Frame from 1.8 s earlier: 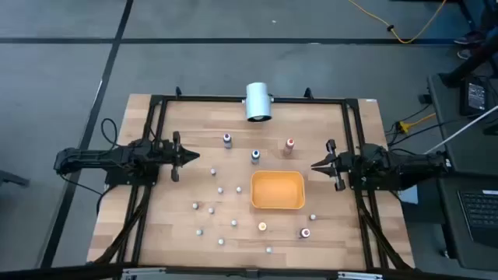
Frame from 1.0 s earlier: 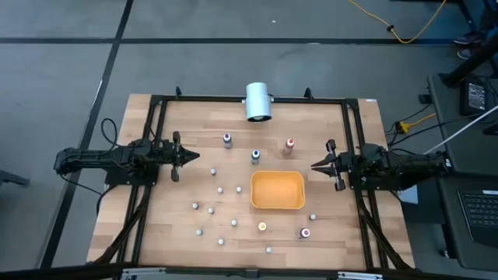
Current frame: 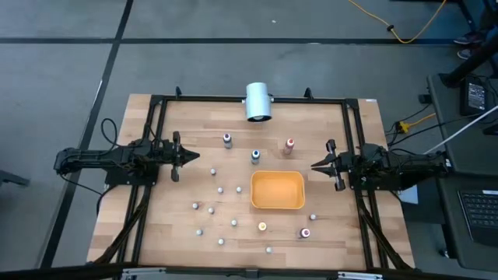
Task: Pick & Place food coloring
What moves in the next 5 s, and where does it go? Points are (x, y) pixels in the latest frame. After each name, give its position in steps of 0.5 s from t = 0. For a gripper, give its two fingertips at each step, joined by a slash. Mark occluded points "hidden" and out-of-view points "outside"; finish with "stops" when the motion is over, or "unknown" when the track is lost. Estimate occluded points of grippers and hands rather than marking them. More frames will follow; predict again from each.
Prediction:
robot's left gripper: (201, 156)/(201, 157) (201, 156)/(201, 157) (201, 156)/(201, 157) (199, 148)/(199, 149) (189, 122)/(189, 123) (204, 116)/(204, 117) (215, 107)/(219, 114) (222, 120)/(226, 132) (227, 131)/(229, 143) (228, 137)/(229, 149) (228, 138)/(229, 147)
robot's right gripper: (312, 168)/(311, 166) (312, 168)/(311, 166) (312, 168)/(311, 166) (313, 166)/(312, 164) (322, 145)/(322, 143) (324, 130)/(324, 128) (313, 131)/(314, 129) stops

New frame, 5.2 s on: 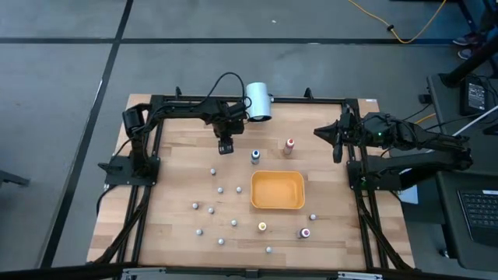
large purple food coloring bottle: hidden (230, 134) (230, 136) hidden hidden hidden hidden (262, 187) stops
robot's left gripper: (228, 140)/(229, 146) (230, 130)/(230, 137) (229, 133)/(229, 140) (262, 159)/(263, 167) (263, 176)/(263, 184) (263, 182)/(263, 189) (264, 181)/(264, 191) (253, 170)/(254, 182) (217, 151)/(221, 163) (206, 166)/(210, 178) (209, 161)/(213, 174)
robot's right gripper: (314, 133)/(314, 131) (314, 133)/(314, 131) (314, 134)/(314, 133) (313, 145)/(313, 143) (313, 148)/(313, 145) (315, 150)/(314, 148) (315, 152)/(315, 150) (315, 153)/(315, 150) (315, 153)/(315, 150) (315, 148)/(315, 146) (315, 148)/(315, 146)

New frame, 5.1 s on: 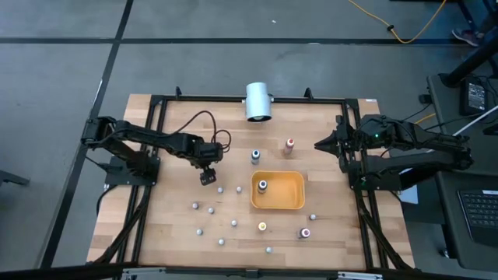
small white-capped bottle: hidden hidden hidden hidden (238, 156) (260, 161) hidden hidden hidden hidden hidden
robot's left gripper: (209, 162)/(213, 174) (211, 165)/(215, 176) (212, 168)/(214, 175) (218, 170)/(219, 173) (230, 160)/(231, 162) (255, 157)/(256, 159) (281, 173)/(281, 175) (288, 182)/(289, 184) stops

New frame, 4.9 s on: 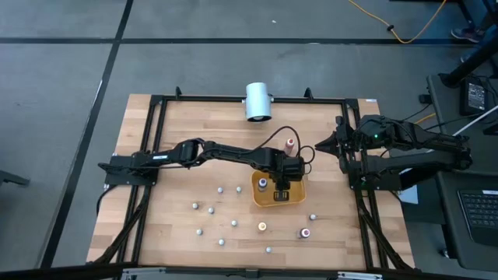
robot's left gripper: (288, 183)/(288, 187) (290, 179)/(290, 186) (258, 174)/(258, 182) (214, 198)/(216, 207) (186, 199)/(192, 209) (190, 198)/(196, 209) (193, 201)/(199, 211) (195, 204)/(197, 208) (203, 208)/(204, 210) (216, 180)/(218, 183) (258, 172)/(258, 175)

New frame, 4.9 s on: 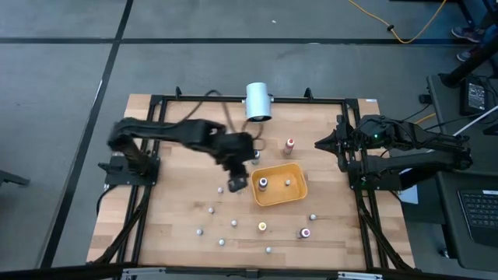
robot's left gripper: (248, 173)/(248, 176) (281, 175)/(281, 178) (281, 179)/(281, 182) (282, 179)/(282, 182) (281, 180)/(280, 183) (281, 179)/(280, 183) (281, 179)/(280, 183) (282, 177)/(281, 184) (272, 166)/(272, 175) (224, 171)/(225, 180) (212, 178)/(213, 189)

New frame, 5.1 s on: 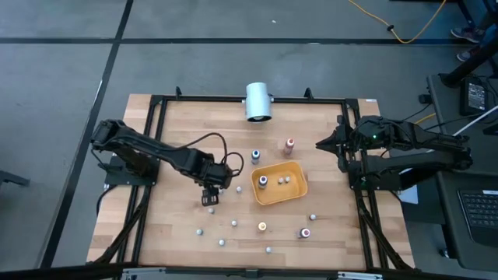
robot's left gripper: (215, 179)/(216, 191) (218, 181)/(217, 193) (222, 183)/(222, 194) (222, 189)/(222, 195) (222, 191)/(222, 194) (232, 176)/(232, 180) (247, 163)/(247, 166) (281, 170)/(280, 173) (284, 181)/(283, 184) (287, 186)/(286, 189) (284, 187)/(283, 190)

